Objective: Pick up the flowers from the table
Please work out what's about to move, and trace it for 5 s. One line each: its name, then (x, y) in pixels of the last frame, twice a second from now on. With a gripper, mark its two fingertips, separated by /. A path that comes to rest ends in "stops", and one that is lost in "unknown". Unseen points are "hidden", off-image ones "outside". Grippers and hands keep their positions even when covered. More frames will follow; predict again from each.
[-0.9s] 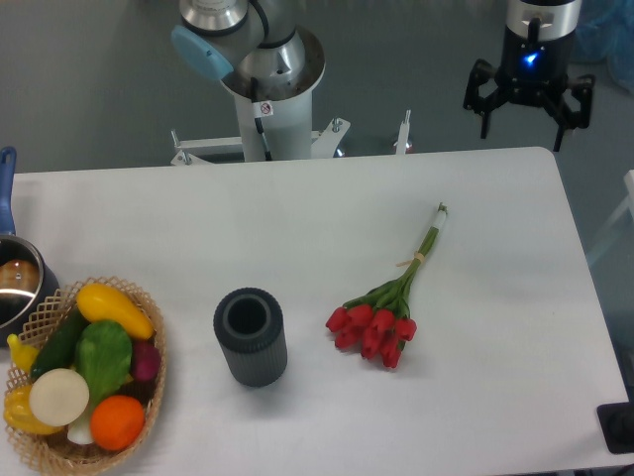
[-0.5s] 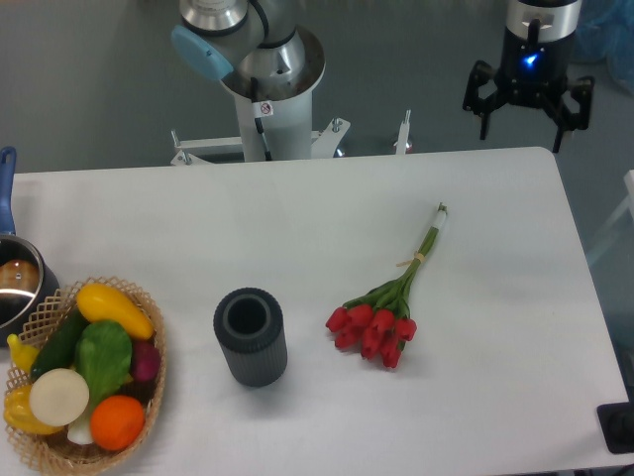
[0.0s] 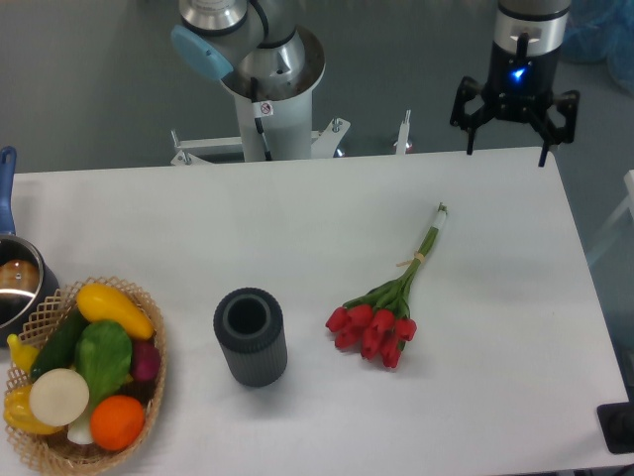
gripper: (539, 163)/(474, 151) (528, 172)/(463, 166) (523, 195)/(459, 192) (484, 233)/(426, 220) (451, 244)/(403, 221) (433, 249)/(389, 224) (432, 258)/(386, 236) (442, 276)/(397, 253) (433, 280)/(390, 255) (423, 277)/(392, 259) (415, 274)/(401, 266)

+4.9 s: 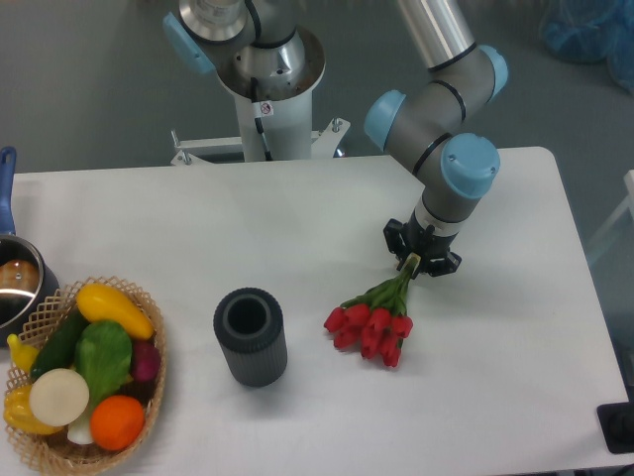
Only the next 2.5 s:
bunch of red tulips: (383, 302) (388, 302) (409, 307) (438, 307) (483, 290) (514, 266)
gripper: (416, 275)/(400, 265) (415, 273)/(407, 268) (426, 272)/(418, 268) (459, 278)/(449, 274) (503, 251)/(491, 249) (527, 226)/(515, 225)

